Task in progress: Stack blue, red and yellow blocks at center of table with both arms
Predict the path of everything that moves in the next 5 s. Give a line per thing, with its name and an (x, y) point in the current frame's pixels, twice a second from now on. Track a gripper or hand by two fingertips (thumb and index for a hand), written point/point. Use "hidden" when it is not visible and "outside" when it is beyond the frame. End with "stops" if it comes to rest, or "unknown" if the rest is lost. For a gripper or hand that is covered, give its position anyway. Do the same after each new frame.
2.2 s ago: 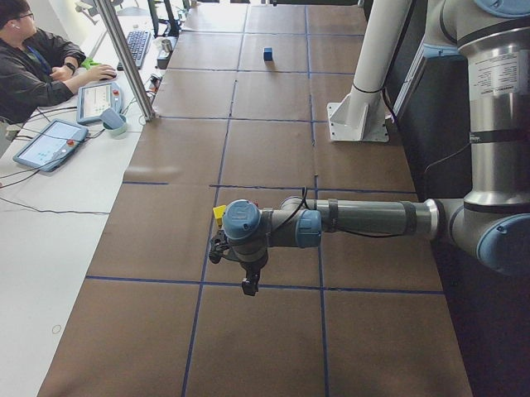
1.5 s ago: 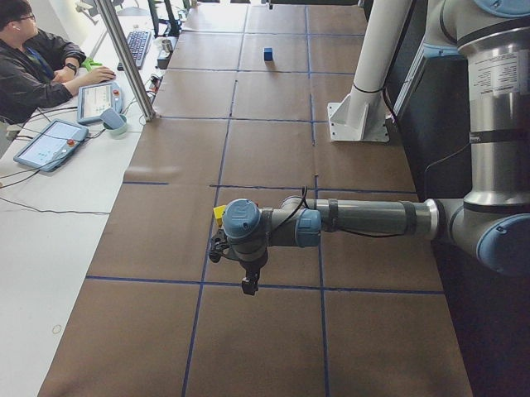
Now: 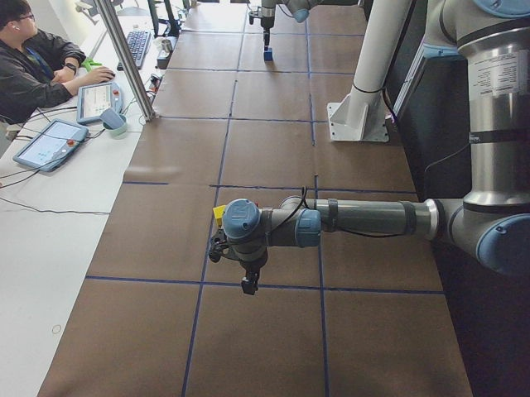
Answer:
blue block: (268, 55) (268, 55) (266, 55) (260, 58) (254, 60) (250, 83) (247, 107) (249, 110) (250, 114) stops
robot's right gripper: (266, 53)/(266, 44) (269, 57)/(268, 49) (271, 61)/(270, 53) (269, 62)/(268, 56) (257, 68)/(256, 63) (247, 86)/(248, 80) (248, 114)/(250, 108) (253, 123)/(254, 116) (252, 123)/(254, 111) (237, 108)/(241, 97) (228, 75)/(230, 66)

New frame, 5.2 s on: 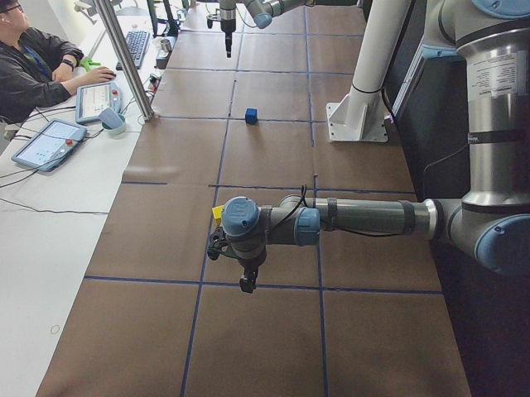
red block: hidden hidden hidden hidden (249, 210) (249, 210) (249, 210) (249, 210) (249, 208) (249, 205) (249, 184)
human hand on the left: (54, 73)/(55, 79) (96, 43)/(107, 47) (123, 43)/(134, 42) (132, 42)/(144, 39) stops
robot's left gripper: (254, 287)/(263, 258) (250, 283)/(258, 255) (234, 271)/(245, 244) (217, 253)/(231, 228) (227, 233)/(239, 211) (243, 223)/(251, 202) (253, 219)/(258, 200) (252, 221)/(257, 202) (249, 219)/(254, 201) (250, 216)/(253, 205) (243, 195)/(246, 184)
robot's right gripper: (230, 60)/(231, 52) (249, 31)/(246, 24) (272, 12)/(268, 4) (278, 6)/outside stops

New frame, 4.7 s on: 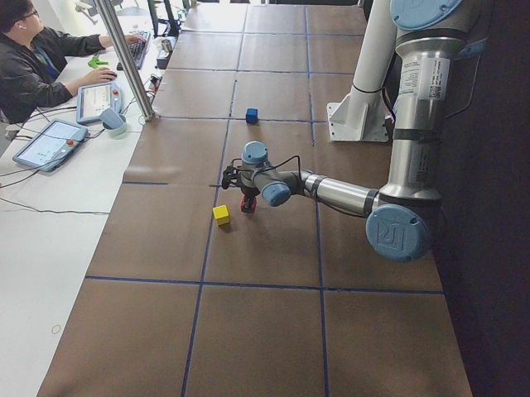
red block: (248, 204) (250, 171) (252, 138) (253, 114) (253, 112) stops
human hand on the left: (132, 42)/(143, 39) (133, 42)/(144, 39) (134, 42)/(145, 40) (134, 42)/(146, 41) (134, 42)/(146, 41) (134, 42)/(146, 41) (134, 42)/(146, 41) (134, 42)/(146, 41) (123, 39)/(133, 37) (86, 29)/(89, 26) (49, 19)/(45, 15)
human hand on the right: (104, 71)/(116, 73) (104, 71)/(116, 73) (104, 71)/(116, 73) (104, 71)/(116, 73) (104, 71)/(116, 73) (104, 71)/(116, 73) (104, 71)/(116, 73) (104, 71)/(116, 73) (104, 71)/(115, 72) (101, 68)/(111, 68) (99, 66)/(108, 64)
robot's left gripper: (248, 211)/(251, 200) (240, 181)/(243, 170) (248, 141)/(249, 132) (255, 114)/(255, 105) (253, 110)/(254, 103) (253, 112)/(254, 105) (253, 113)/(254, 106) (254, 114)/(254, 107) (253, 113)/(254, 102) (245, 109)/(247, 96) (230, 128)/(235, 113)

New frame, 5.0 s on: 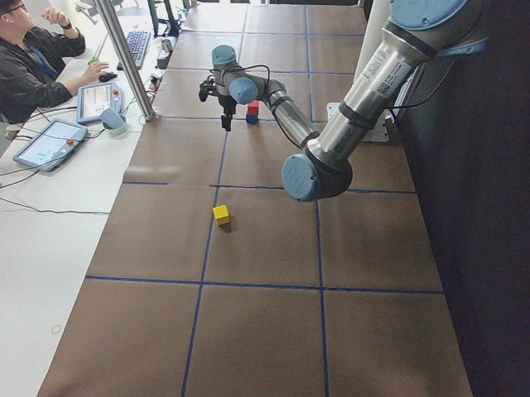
yellow block: (221, 215) (221, 215) (221, 215) (221, 215) (221, 212) (220, 208) (219, 204) (227, 162) (235, 119) (243, 100) (248, 96)
robot's left gripper: (230, 131)/(234, 115) (230, 174)/(232, 156) (232, 205)/(232, 186) (229, 219)/(229, 200) (226, 227)/(225, 208) (224, 226)/(224, 213) (221, 213)/(221, 202) (214, 164)/(216, 154) (228, 120)/(230, 111) (246, 104)/(247, 97) (249, 104)/(250, 97)

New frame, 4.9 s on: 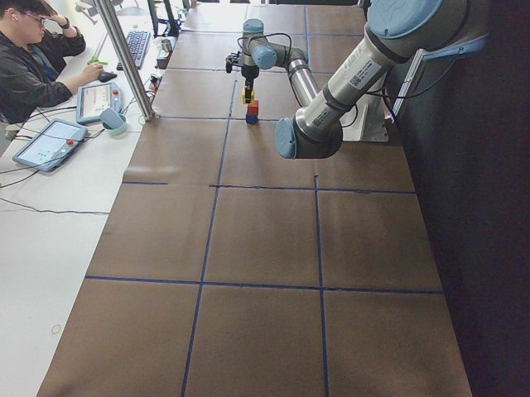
robot's left gripper: (248, 103)/(249, 96) (249, 105)/(250, 97) (250, 103)/(251, 96) (251, 104)/(252, 97) (252, 104)/(252, 97) (252, 104)/(252, 95) (245, 99)/(247, 86) (229, 130)/(235, 115) (214, 194)/(225, 175) (239, 267)/(247, 240) (256, 291)/(262, 262)

